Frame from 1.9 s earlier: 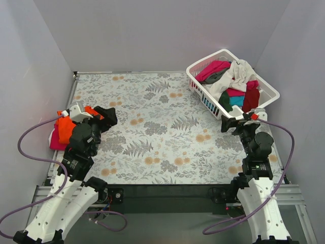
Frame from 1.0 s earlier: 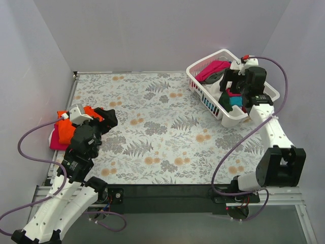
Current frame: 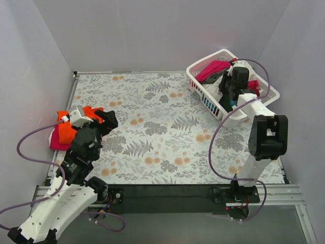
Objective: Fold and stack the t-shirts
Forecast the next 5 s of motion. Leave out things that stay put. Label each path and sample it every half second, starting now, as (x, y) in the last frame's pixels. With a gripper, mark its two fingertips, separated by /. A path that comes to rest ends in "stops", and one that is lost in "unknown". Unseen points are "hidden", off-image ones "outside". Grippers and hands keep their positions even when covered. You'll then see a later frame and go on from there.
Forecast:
white and green Charlie Brown t-shirt: (231, 83) (225, 78) (218, 74) (202, 77) (170, 110) (159, 129) (158, 131) (157, 131) (156, 131) (152, 129) (153, 126)
robot's left gripper: (98, 119)/(113, 111) (98, 120)/(114, 112) (99, 121)/(114, 113) (101, 121)/(117, 114) (101, 120)/(116, 113) (130, 126)/(144, 124) (156, 133)/(171, 135) (159, 132)/(173, 134) (158, 129)/(160, 129) (147, 125)/(149, 125) (123, 104)/(126, 103)
robot's right gripper: (220, 85)/(223, 86) (221, 68)/(223, 68) (225, 49)/(227, 49) (212, 37)/(214, 36) (161, 64)/(172, 58) (171, 108)/(190, 99) (179, 134)/(195, 128) (184, 139)/(201, 134) (178, 145)/(193, 139) (177, 140)/(178, 139) (195, 113)/(197, 112)

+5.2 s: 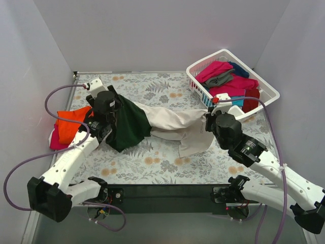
white and green Charlie Brown t-shirt: (155, 125) (155, 127) (155, 128) (155, 130) (155, 130) (152, 129) (149, 128) (145, 110) (144, 104) (149, 122) (151, 127)
robot's left gripper: (104, 101)/(115, 96) (109, 132)/(126, 124) (107, 145)/(120, 136) (114, 146)/(120, 141) (116, 141)/(118, 140) (112, 110)/(114, 108) (111, 106)/(113, 104) (104, 78)/(105, 77) (78, 60)/(80, 59) (94, 106)/(96, 105) (95, 109)/(96, 107)
robot's right gripper: (206, 113)/(208, 113) (194, 124)/(210, 119) (189, 130)/(205, 124) (190, 129)/(206, 123) (187, 141)/(202, 134) (191, 147)/(205, 142) (196, 150)/(204, 148) (197, 118)/(199, 118) (210, 97)/(214, 96) (200, 120)/(215, 116) (196, 132)/(209, 128)

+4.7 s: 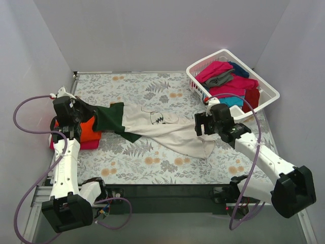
white and green Charlie Brown t-shirt: (151, 127) (151, 127) (151, 127) (151, 127) (151, 127) (151, 127) (152, 127) (154, 119) (154, 103) (166, 112) (170, 133)
robot's left gripper: (94, 108)/(96, 106) (95, 109)/(96, 107) (95, 109)/(96, 108) (93, 110)/(95, 109) (93, 110)/(95, 109) (94, 110)/(95, 109) (94, 110)/(95, 109) (94, 105)/(96, 104) (77, 61)/(79, 60) (63, 43)/(66, 43) (71, 66)/(74, 67)
robot's right gripper: (196, 128)/(210, 124) (195, 134)/(208, 131) (203, 134)/(204, 134) (211, 114)/(226, 112) (192, 121)/(204, 118) (188, 123)/(198, 120) (190, 123)/(191, 122) (196, 106)/(198, 106) (214, 66)/(216, 65) (245, 62)/(247, 61) (271, 77)/(274, 75)

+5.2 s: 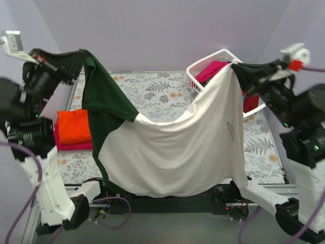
white and green Charlie Brown t-shirt: (165, 141) (144, 109) (135, 71) (152, 116) (159, 147) (151, 108) (138, 64) (148, 117) stops
robot's left gripper: (84, 50)/(86, 50) (85, 19)/(87, 18) (77, 60)/(80, 61) (97, 106)/(98, 106) (95, 99)/(97, 99) (99, 52)/(100, 51) (79, 48)/(81, 49) (104, 129)/(115, 123) (106, 123)/(116, 116) (107, 126)/(118, 117) (123, 120)/(135, 113)
robot's right gripper: (231, 62)/(234, 61) (190, 38)/(192, 37) (209, 55)/(211, 53) (212, 106)/(213, 105) (217, 94)/(219, 92) (187, 43)/(188, 42) (214, 34)/(216, 32) (189, 135)/(197, 125) (187, 128)/(197, 121) (188, 130)/(200, 126) (190, 129)/(194, 128)

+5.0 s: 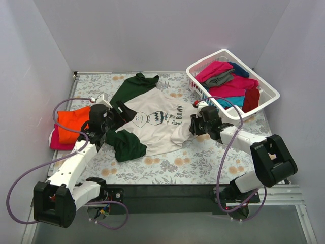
white and green Charlie Brown t-shirt: (148, 117) (151, 120) (154, 122) (156, 124) (156, 124) (156, 124) (156, 122) (155, 119) stops
robot's left gripper: (123, 119)/(136, 112) (123, 117)/(136, 110) (124, 117)/(137, 111) (128, 116)/(142, 111) (138, 119)/(151, 114) (135, 124)/(148, 119) (128, 124)/(140, 117) (132, 113)/(146, 108) (114, 134)/(128, 126) (119, 150)/(130, 142) (119, 157)/(129, 150)
robot's right gripper: (190, 129)/(194, 128) (192, 134)/(193, 134) (199, 162)/(200, 162) (200, 165)/(212, 161) (197, 132)/(210, 130) (186, 127)/(197, 124) (176, 109)/(186, 106) (171, 103)/(181, 100) (182, 108)/(193, 103) (189, 116)/(201, 110) (188, 118)/(201, 112)

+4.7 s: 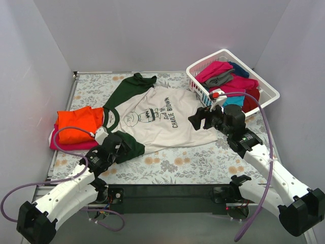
robot's left gripper: (118, 153)/(129, 145) (121, 159)/(128, 154) (127, 160)/(129, 159) (148, 168)/(150, 168) (139, 170)/(155, 171) (112, 169)/(131, 171) (109, 165)/(128, 166) (109, 163)/(127, 164) (110, 164)/(128, 165) (126, 162)/(144, 161) (131, 160)/(149, 158)
robot's right gripper: (189, 117)/(201, 112) (188, 118)/(201, 113) (188, 118)/(201, 113) (188, 119)/(201, 114) (187, 121)/(199, 116) (167, 160)/(175, 151) (148, 178)/(154, 167) (142, 175)/(149, 166) (148, 167)/(149, 166) (155, 160)/(156, 159) (154, 163)/(155, 162)

